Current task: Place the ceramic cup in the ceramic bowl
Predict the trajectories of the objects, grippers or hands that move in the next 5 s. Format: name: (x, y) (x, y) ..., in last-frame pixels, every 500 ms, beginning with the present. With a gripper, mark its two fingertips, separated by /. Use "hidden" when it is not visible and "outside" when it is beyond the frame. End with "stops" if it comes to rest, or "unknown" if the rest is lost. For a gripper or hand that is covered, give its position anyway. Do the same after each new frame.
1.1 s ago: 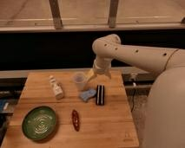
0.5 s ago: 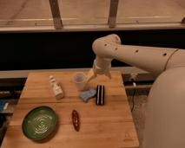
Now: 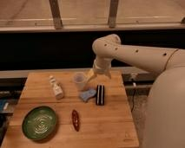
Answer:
white ceramic cup: (79, 81) (79, 81) (79, 81) (79, 81) (79, 81) (79, 81) (79, 81) (79, 81) (80, 81) (80, 80) (79, 77)
robot's right gripper: (88, 82)/(107, 78) (88, 82)/(107, 78) (87, 79)/(106, 75) (86, 74)/(103, 69) (81, 75)/(97, 70) (77, 79)/(93, 71) (77, 80)/(92, 72) (78, 79)/(92, 71) (82, 80)/(90, 75) (85, 77)/(86, 77) (85, 75)/(86, 75)

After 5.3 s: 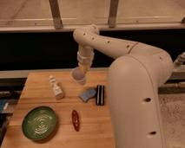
white ceramic cup: (79, 76) (73, 81) (66, 86) (61, 90) (56, 93) (42, 104) (32, 115) (32, 117) (37, 114) (40, 113) (40, 113)
robot's right gripper: (83, 72)/(84, 72) (77, 76)/(78, 75) (68, 83)/(68, 82) (66, 84)/(67, 83) (63, 86)/(63, 85) (44, 97)/(45, 96) (33, 109)/(33, 108) (31, 116)/(36, 107) (32, 118)/(41, 101) (35, 117)/(44, 101) (34, 109)/(43, 91)

